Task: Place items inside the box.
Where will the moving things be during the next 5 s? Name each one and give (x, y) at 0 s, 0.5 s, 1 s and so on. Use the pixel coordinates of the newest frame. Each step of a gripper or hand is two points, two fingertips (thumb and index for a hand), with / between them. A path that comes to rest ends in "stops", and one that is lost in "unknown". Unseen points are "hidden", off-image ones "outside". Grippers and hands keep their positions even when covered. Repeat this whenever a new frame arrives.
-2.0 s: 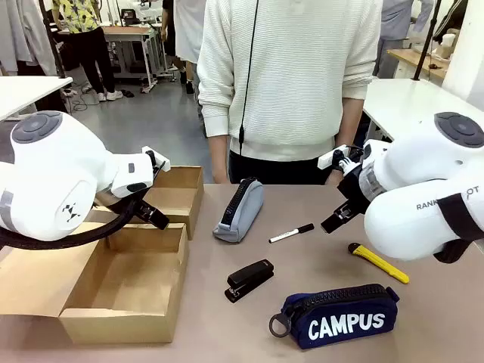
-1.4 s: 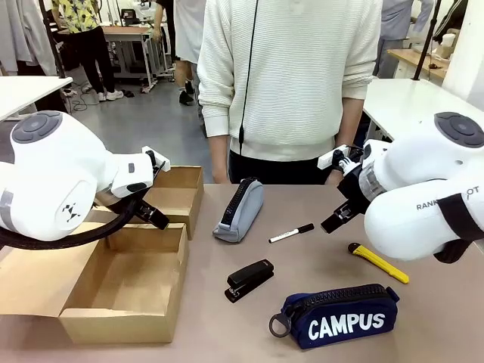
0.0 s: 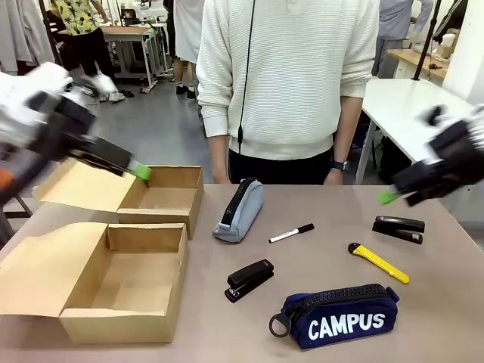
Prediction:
black stapler: (399, 229) (399, 229) (399, 229) (399, 229) (399, 229) (392, 226) (355, 204) (291, 156) (213, 169) (164, 187) (162, 193)
hand on the left: (229, 191)/(223, 203) (229, 191)/(223, 203) (229, 190)/(223, 203) (228, 190)/(222, 203) (228, 190)/(222, 202) (228, 188)/(222, 201) (237, 178)/(231, 194) (278, 129)/(270, 163) (224, 154)/(207, 181) (180, 181)/(159, 199) (189, 183)/(174, 198)
hand on the right: (323, 188)/(328, 201) (322, 188)/(327, 201) (317, 185)/(321, 197) (306, 178)/(308, 187) (376, 200)/(390, 215) (390, 237)/(415, 240) (351, 205)/(358, 213) (297, 153)/(293, 164) (294, 159)/(291, 169) (301, 173)/(301, 182) (302, 176)/(304, 187)
robot's left gripper: (157, 182)/(136, 176) outside outside outside stops
robot's right gripper: (398, 206)/(371, 205) outside outside outside outside outside outside outside (448, 217)/(459, 218) (403, 212)/(406, 210) (262, 203)/(239, 198)

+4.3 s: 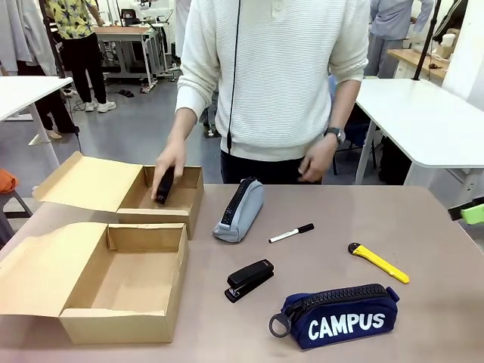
black stapler: (165, 185) (163, 191) (160, 196) (158, 202) stops
light grey pencil case: (239, 211) (239, 211) (239, 211) (239, 211) (239, 211) (239, 211) (239, 211) (239, 211) (238, 211) (236, 212) (239, 238)
yellow utility knife: (379, 262) (379, 262) (379, 262) (379, 262) (379, 262) (379, 262) (379, 262) (379, 262) (378, 257) (366, 222) (324, 180)
hand on the left: (177, 180)/(154, 199) (186, 182)/(168, 198) (194, 184)/(182, 198) (203, 186)/(197, 197) (212, 184)/(204, 196) (222, 185)/(214, 197) (226, 186)/(218, 198) (226, 188)/(219, 200) (225, 188)/(219, 200) (225, 186)/(219, 199) (256, 154)/(252, 171)
hand on the right: (300, 172)/(299, 180) (301, 175)/(303, 185) (303, 178)/(306, 190) (304, 181)/(309, 194) (306, 184)/(311, 197) (306, 186)/(311, 197) (306, 175)/(307, 182) (338, 214)/(347, 226) (365, 250)/(377, 261) (359, 217)/(370, 225) (323, 173)/(328, 183)
robot's right gripper: (448, 217)/(460, 218) (293, 200)/(273, 191) (267, 200)/(243, 193) (266, 217)/(235, 206) (250, 199)/(216, 186) (236, 201)/(204, 192) (251, 208)/(220, 201) (241, 215)/(232, 213) (240, 216)/(232, 214) (237, 216)/(233, 216) (227, 221)/(223, 221)

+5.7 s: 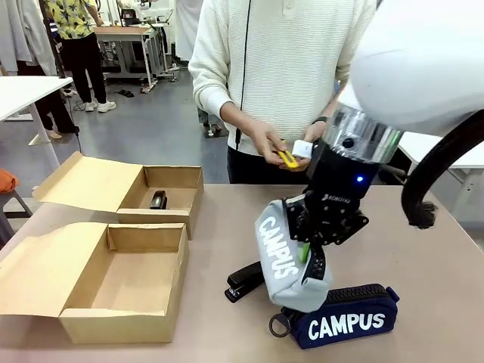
light grey pencil case: (292, 255) (304, 234) (257, 208) (212, 190) (174, 206) (146, 225) (133, 249) (121, 273) (122, 276) (126, 275) (129, 273)
yellow utility knife: (284, 155) (180, 184) (178, 194) (176, 203) hidden hidden hidden (176, 203) stops
white marker with black cap: hidden (291, 233) (291, 233) (291, 233) (291, 233) (291, 233) (291, 233) (291, 233) (288, 226) (284, 218) (281, 210)
hand on the left: (285, 148)/(283, 163) (182, 178)/(170, 181) (208, 158)/(198, 171) (226, 147)/(218, 166) (214, 170)/(206, 185) (206, 184)/(199, 197) outside outside outside outside (265, 212)/(288, 214)
hand on the right: (304, 142)/(287, 166) (322, 171)/(324, 185) (318, 179)/(322, 192) (315, 186)/(320, 199) outside outside outside outside outside outside (326, 189)/(331, 201)
robot's right gripper: (307, 260)/(301, 259) (315, 244)/(310, 242) (310, 218)/(306, 215) (215, 195)/(211, 191) (163, 218)/(158, 214) (152, 235)/(147, 233) (134, 256)/(128, 256) (118, 273)/(113, 273) (126, 286)/(121, 286) (127, 292)/(111, 291) (128, 300)/(86, 296)

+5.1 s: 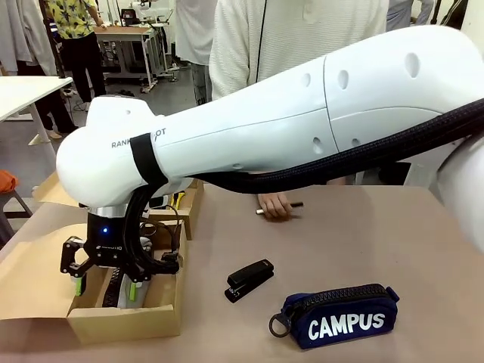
hand on the left: (265, 212)/(288, 214) outside outside outside outside (209, 184)/(202, 198) (208, 186)/(200, 200) (213, 186)/(205, 200) (219, 186)/(212, 200) (226, 185)/(219, 199) (228, 185)/(220, 198)
hand on the right: (326, 189)/(331, 201) (325, 188)/(330, 201) (325, 188)/(330, 201) (321, 188)/(327, 201) (314, 187)/(318, 200) (306, 186)/(310, 198) (300, 185)/(305, 198) (299, 183)/(303, 196) (300, 180)/(301, 194) (300, 177)/(299, 192) (307, 235)/(318, 246)
robot's right gripper: (129, 299)/(83, 294) (130, 285)/(80, 278) (131, 285)/(80, 279) (160, 262)/(109, 248) (245, 240)/(203, 213) (246, 220)/(208, 188) (373, 183)/(367, 129) (406, 184)/(412, 126) (406, 184)/(412, 126) (413, 185)/(422, 126) (446, 196)/(459, 143)

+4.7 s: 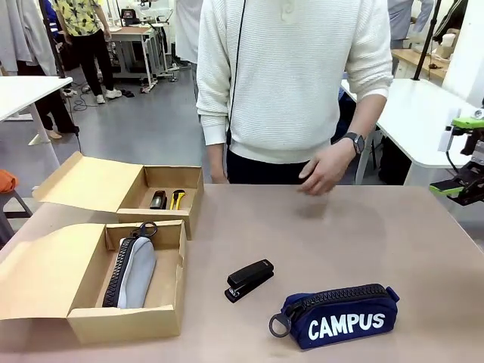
navy CAMPUS pencil case: (340, 316) (340, 317) (331, 292) (308, 213) (293, 160) (241, 155) (197, 173) (178, 188) (183, 195) stops
hand on the left: (228, 185)/(222, 199) (227, 184)/(219, 197) (230, 182)/(223, 194) (257, 157)/(242, 177) (272, 134)/(265, 155) (227, 131)/(218, 148) (192, 152)/(182, 155) (183, 174)/(173, 170) (205, 184)/(186, 192) (207, 167)/(171, 187) (222, 178)/(207, 192)
hand on the right: (300, 176)/(299, 191) (311, 273)/(331, 282) (323, 277)/(339, 298) (306, 200)/(318, 214) (282, 150)/(294, 156) (292, 142)/(293, 149) (316, 168)/(318, 178) (329, 186)/(334, 199) outside outside outside
robot's right gripper: (436, 189)/(455, 127) (479, 211)/outside (482, 218)/outside (482, 218)/outside (482, 218)/outside (400, 222)/(384, 190) (348, 255)/(316, 243) (329, 264)/(301, 273) (284, 247)/(276, 272) (265, 250)/(272, 280) (242, 269)/(253, 296)

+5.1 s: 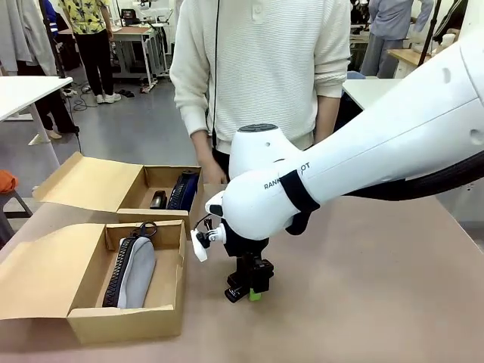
black stapler: (250, 281) (250, 281) (257, 282) (268, 281) (268, 289) (267, 296) (234, 280) (299, 268) (320, 268) (301, 286) (267, 287)
cardboard box with hinged lid: (130, 194) (130, 194) (130, 194) (130, 194) (130, 194) (130, 194) (151, 181) (160, 195) (161, 199) stops
hand on the left: (225, 182)/(217, 194) (209, 187)/(202, 200) (212, 188)/(204, 200) (216, 185)/(208, 197) (173, 166)/(173, 179) (131, 147)/(139, 160) (136, 98)/(136, 119) (197, 157)/(184, 157) (203, 169)/(192, 170) (210, 157)/(203, 162) (213, 165)/(207, 173)
hand on the right: outside outside outside outside outside (89, 174)/(79, 203) (113, 131)/(90, 165) (182, 185)/(183, 199) (182, 201)/(188, 210) (204, 186)/(211, 195) (218, 176)/(225, 186)
robot's right gripper: (241, 273)/(252, 298) (247, 276)/(255, 294) (257, 282)/(261, 291) (270, 283)/(270, 294) (313, 307)/(307, 319) (286, 304)/(276, 312) (240, 287)/(223, 282) (298, 281)/(283, 273) (322, 272)/(307, 263) (317, 294)/(301, 286) (266, 287)/(250, 285)

